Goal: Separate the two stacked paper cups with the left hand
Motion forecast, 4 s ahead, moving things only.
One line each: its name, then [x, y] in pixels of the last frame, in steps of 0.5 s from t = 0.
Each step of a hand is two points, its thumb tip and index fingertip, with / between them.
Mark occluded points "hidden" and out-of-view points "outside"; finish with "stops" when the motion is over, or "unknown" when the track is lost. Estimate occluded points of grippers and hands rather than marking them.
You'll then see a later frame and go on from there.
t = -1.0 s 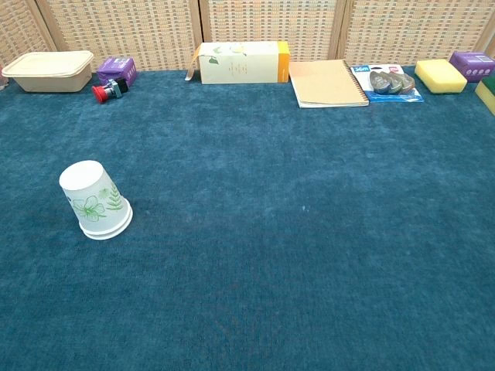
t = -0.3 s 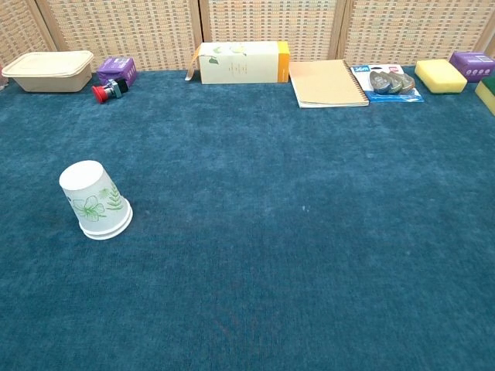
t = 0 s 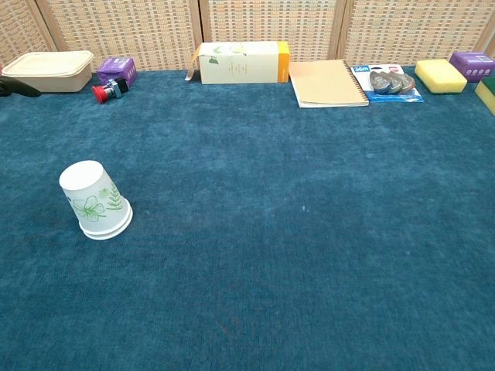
paper cup with green flower: [95, 198] [95, 198] [95, 198] [91, 194] [73, 168] [35, 131] [29, 175] [44, 192] [59, 194]
paper cup with blue flower: [96, 202] [96, 202] [96, 202] [96, 202] [96, 202] [96, 202] [96, 202] [102, 202] [108, 202]
left robot hand: [0, 172]/[40, 94] [48, 202]/[98, 129] [78, 203]/[112, 160] [73, 195]/[99, 162] [51, 170]/[78, 133] [0, 130]/[32, 90] [1, 175]/[29, 139] [23, 192]/[48, 159] [33, 190]/[67, 132]

